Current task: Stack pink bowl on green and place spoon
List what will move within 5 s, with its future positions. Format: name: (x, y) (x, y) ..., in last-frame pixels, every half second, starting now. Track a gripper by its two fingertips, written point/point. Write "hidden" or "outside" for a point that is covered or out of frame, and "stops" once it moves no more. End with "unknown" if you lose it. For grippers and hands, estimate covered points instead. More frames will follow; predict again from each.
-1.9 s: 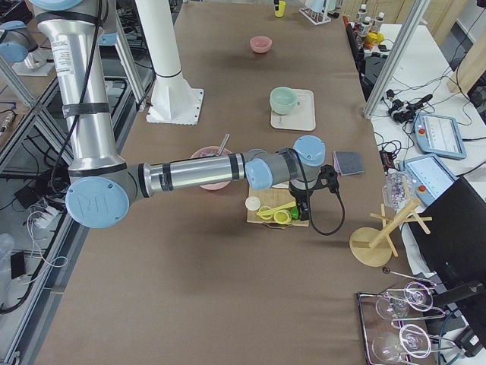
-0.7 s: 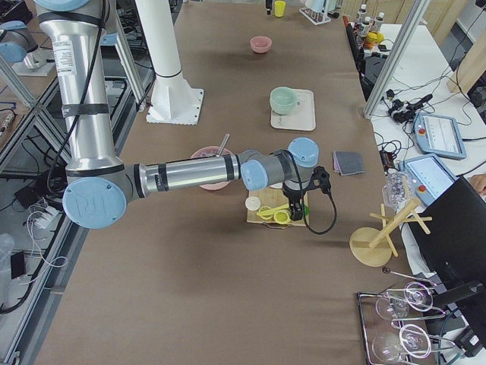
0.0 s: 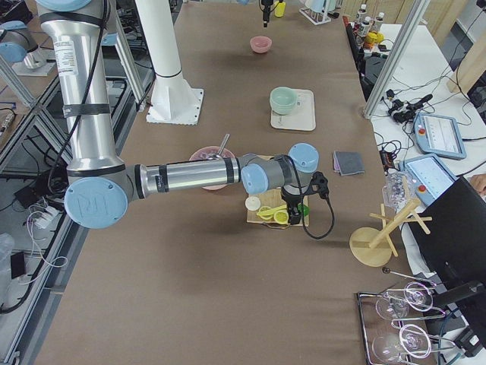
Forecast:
small pink bowl: (260, 44) (260, 44) (260, 44) (260, 44) (260, 44) (264, 45) (267, 46) (272, 54) (276, 67) (280, 79) (281, 86)
robot's left gripper: (267, 21)/(265, 26) (266, 25)/(264, 30) (265, 27)/(263, 32) (265, 31)/(262, 36) (265, 34)/(262, 39) (263, 37)/(263, 39) (266, 39)/(266, 39) (276, 47)/(276, 47) (279, 60)/(279, 60) (279, 73)/(279, 73) (279, 81)/(279, 82)
robot's right gripper: (284, 199)/(290, 221) (282, 199)/(288, 221) (282, 199)/(288, 221) (283, 198)/(290, 219) (282, 196)/(289, 217) (282, 195)/(289, 215) (283, 192)/(290, 213) (284, 182)/(287, 202) (281, 180)/(282, 199) (284, 178)/(285, 196) (285, 177)/(286, 195)

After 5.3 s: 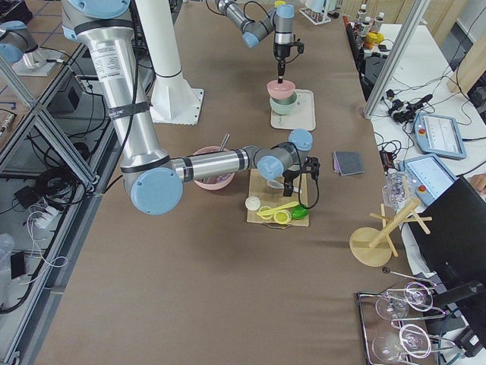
white spoon: (279, 185) (279, 184) (279, 183) hidden hidden hidden hidden (288, 97) stops
robot's left gripper: (279, 82)/(279, 82) (281, 79)/(282, 83) (281, 77)/(282, 82) (281, 77)/(282, 82) (277, 66)/(278, 70) (270, 44)/(268, 49) (268, 37)/(265, 41) (269, 37)/(265, 41) (268, 37)/(265, 42) (270, 30)/(267, 35) (265, 16)/(260, 22)
robot's right gripper: (285, 177)/(285, 195) (285, 180)/(284, 197) (285, 183)/(285, 189) (286, 182)/(286, 185) (293, 158)/(293, 162) (292, 116)/(291, 119) (286, 94)/(285, 97) (288, 94)/(286, 97) (291, 91)/(285, 102) (288, 133)/(285, 150) (290, 194)/(294, 215)

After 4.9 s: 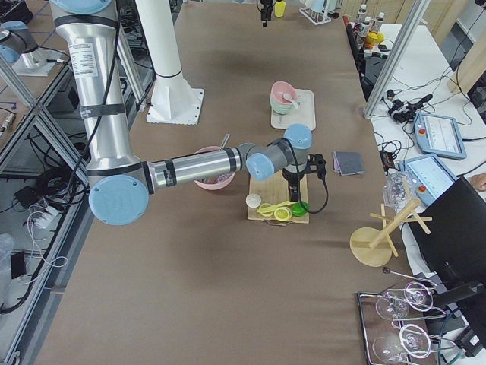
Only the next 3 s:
robot's left gripper: (268, 20)/(264, 26) (258, 12)/(253, 19) (258, 12)/(253, 19) (258, 12)/(254, 19) (259, 13)/(255, 19) (260, 13)/(256, 19) (263, 14)/(258, 21)
robot's right gripper: (289, 178)/(292, 198) (290, 215)/(297, 238) stops

